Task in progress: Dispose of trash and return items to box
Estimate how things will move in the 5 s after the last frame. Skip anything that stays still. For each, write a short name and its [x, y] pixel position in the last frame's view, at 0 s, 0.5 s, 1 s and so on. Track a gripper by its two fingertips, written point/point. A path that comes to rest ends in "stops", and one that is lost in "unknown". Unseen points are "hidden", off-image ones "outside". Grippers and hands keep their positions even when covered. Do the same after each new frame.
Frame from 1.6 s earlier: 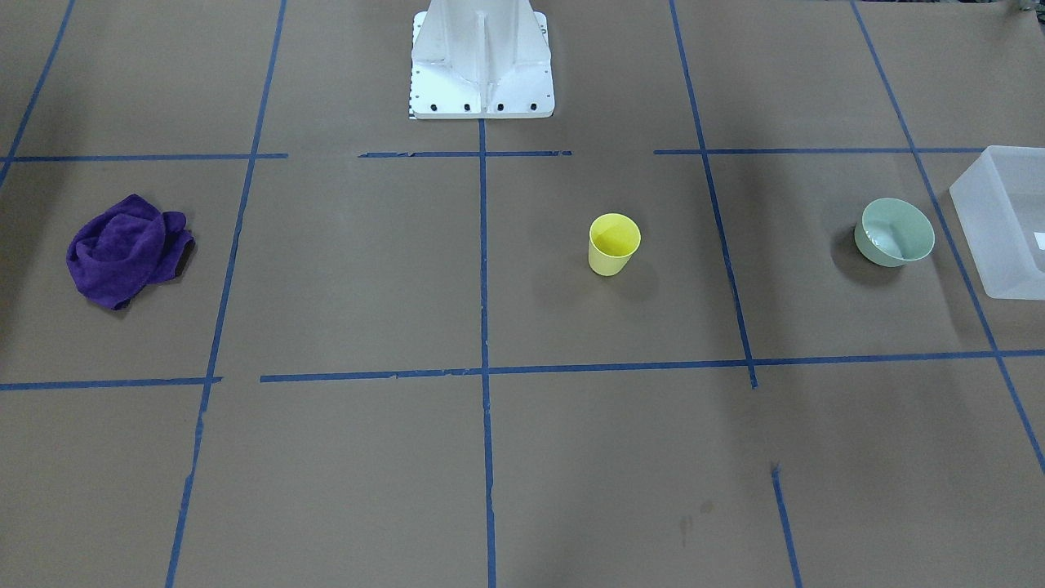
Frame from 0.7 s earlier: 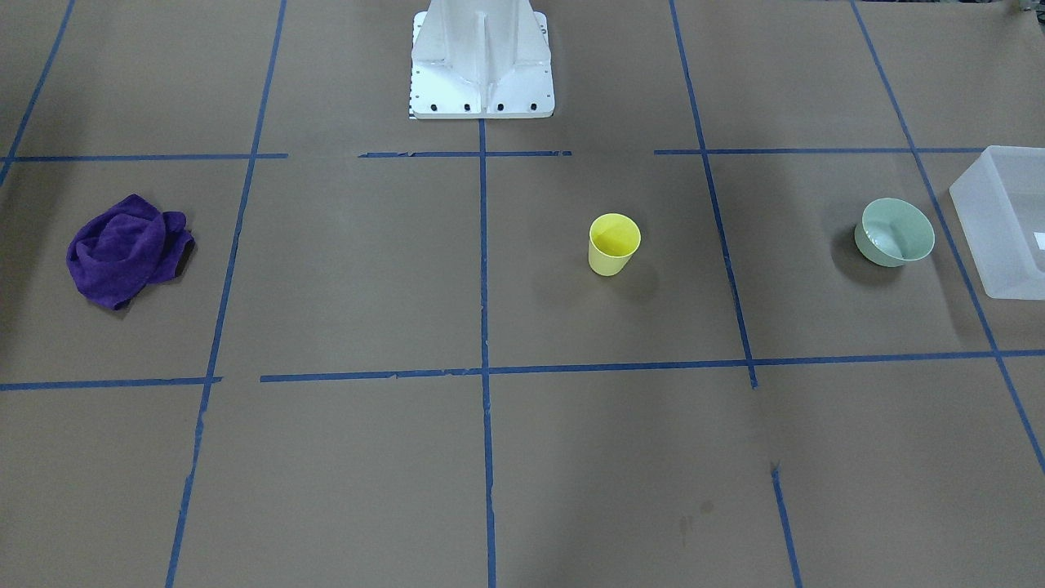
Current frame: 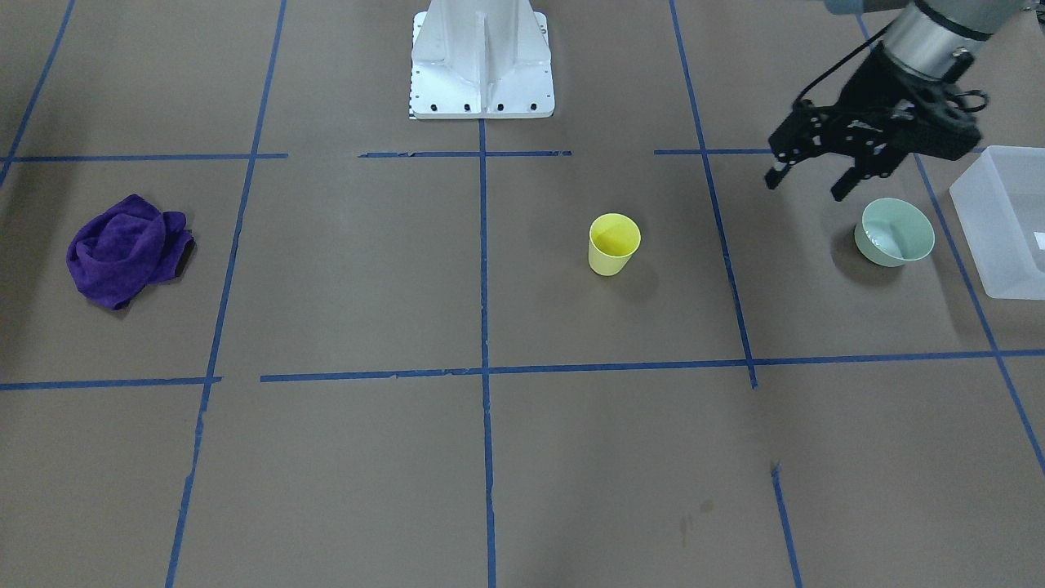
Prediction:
yellow cup: [614, 243] [614, 243] [614, 243] [616, 242] [624, 238] [633, 234] [663, 238] [706, 248] [741, 255] [776, 262] [797, 266]
robot's left gripper: [833, 198]/[772, 186] [705, 211]/[649, 210] [676, 224]/[623, 227] [663, 229]/[611, 232] [638, 235]/[626, 236] [638, 234]/[636, 234] [678, 233]/[675, 233] [750, 254]/[747, 254] [808, 266]/[804, 266] [815, 267]/[811, 267] [844, 268]/[840, 268]
robot's right gripper: outside outside outside outside outside outside outside [84, 242]/[26, 237] [135, 243]/[78, 237] [135, 251]/[106, 249] [123, 247]/[121, 247]

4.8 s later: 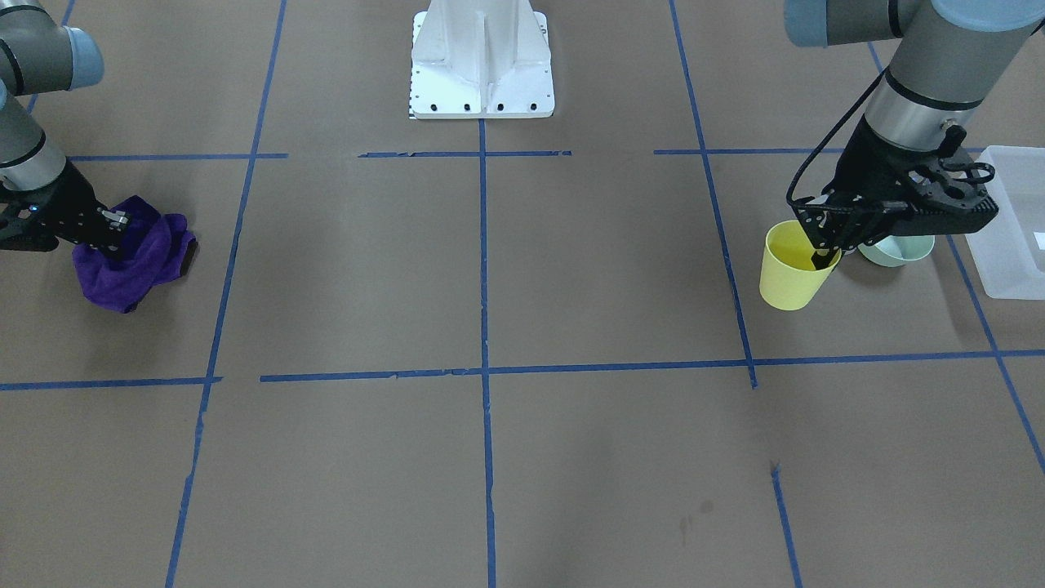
yellow cup: [797, 266] hidden hidden hidden hidden [1043, 217] [1039, 212] stops
purple cloth: [131, 253] [111, 246] [92, 239] [72, 232] [42, 223] [11, 214] hidden hidden hidden hidden hidden
robot's left gripper: [819, 267]/[816, 267] [935, 269]/[931, 269] outside outside outside outside outside [1043, 212]/[1041, 212] outside/[1028, 216] outside/[1033, 205] outside
robot's right gripper: [125, 250]/[121, 249] [126, 237]/[124, 237] [103, 218]/[102, 218] [25, 189]/[24, 189] outside outside outside outside outside outside outside

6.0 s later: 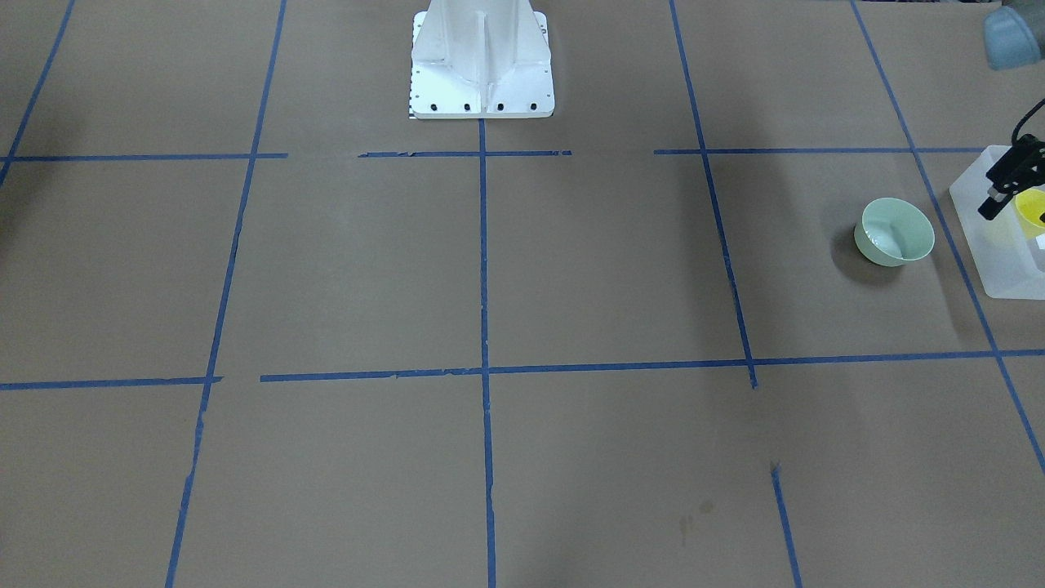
pale green bowl: [895, 232] [895, 232] [895, 232] [895, 232] [891, 229] [870, 211] [888, 206] [941, 213] [995, 220] hidden hidden
robot's left gripper: outside/[988, 218] [963, 236]/[912, 230] [962, 227]/[916, 222] [951, 230]/[906, 226] [928, 233]/[890, 229] [899, 229]/[894, 228] [888, 201]/[887, 200] [915, 203]/[913, 203] [995, 222]/[993, 222] outside outside

